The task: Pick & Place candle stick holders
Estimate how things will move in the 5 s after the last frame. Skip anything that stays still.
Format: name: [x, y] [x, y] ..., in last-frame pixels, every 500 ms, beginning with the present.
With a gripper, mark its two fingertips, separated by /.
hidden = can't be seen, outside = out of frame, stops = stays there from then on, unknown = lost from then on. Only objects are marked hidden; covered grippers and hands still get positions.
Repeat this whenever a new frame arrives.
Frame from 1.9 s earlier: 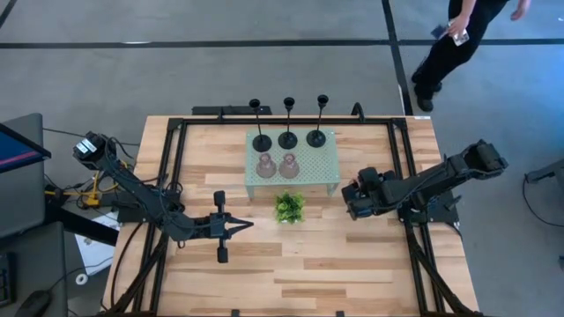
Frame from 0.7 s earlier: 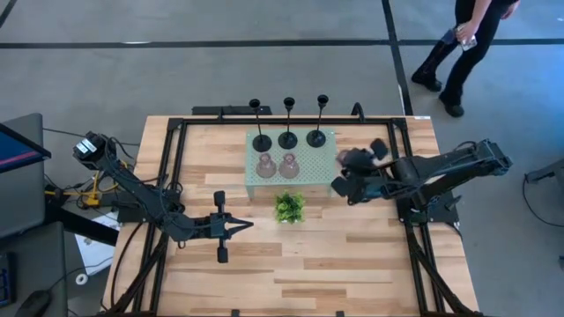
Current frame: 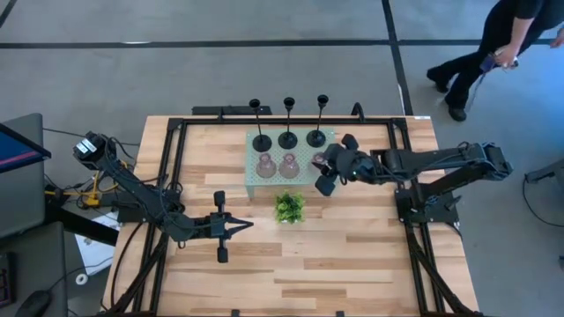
robot's left gripper: [252, 223]/[252, 223] [252, 223]/[252, 223] [252, 223]/[252, 223] [252, 223]/[252, 223] [252, 223]/[252, 223] [252, 223]/[252, 223] [252, 223]/[252, 223] [244, 216]/[244, 216] [217, 211]/[217, 212] [213, 217]/[213, 217] [213, 216]/[213, 217]
robot's right gripper: [315, 162]/[319, 156] [312, 161]/[316, 155] [312, 160]/[316, 154] [308, 160]/[311, 155] [311, 162]/[314, 156] [310, 171]/[319, 155] [330, 170]/[338, 153] [338, 176]/[338, 175] [348, 181]/[348, 181] [371, 179]/[371, 178] [370, 179]/[370, 179]

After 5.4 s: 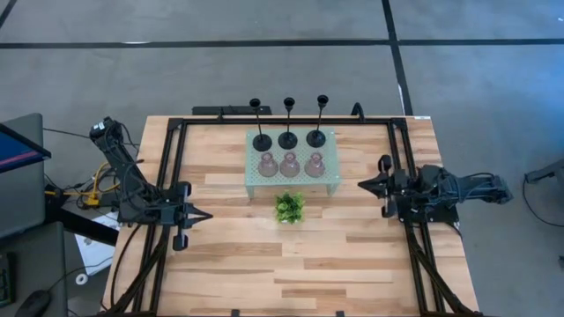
robot's left gripper: [213, 216]/[213, 217] [213, 216]/[213, 216] [212, 216]/[212, 217] [212, 216]/[212, 216] [212, 216]/[212, 217] [223, 199]/[223, 199] [234, 194]/[234, 194] [223, 178]/[223, 178] [212, 174]/[212, 174] stops
robot's right gripper: [359, 184]/[359, 184] [354, 187]/[354, 187] [354, 195]/[354, 195] [354, 182]/[354, 182] stops

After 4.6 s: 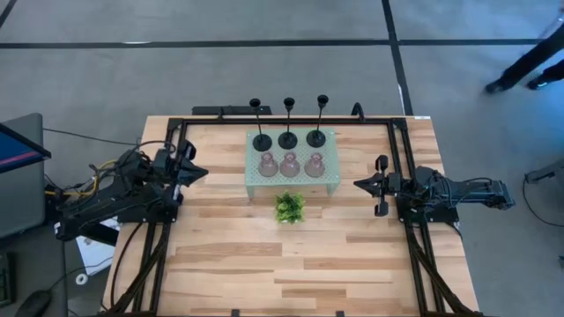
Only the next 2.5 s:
robot's left gripper: [210, 172]/[210, 172] [218, 173]/[218, 174] [221, 176]/[221, 176] [226, 178]/[226, 178] [232, 182]/[232, 182] [233, 185]/[233, 185]

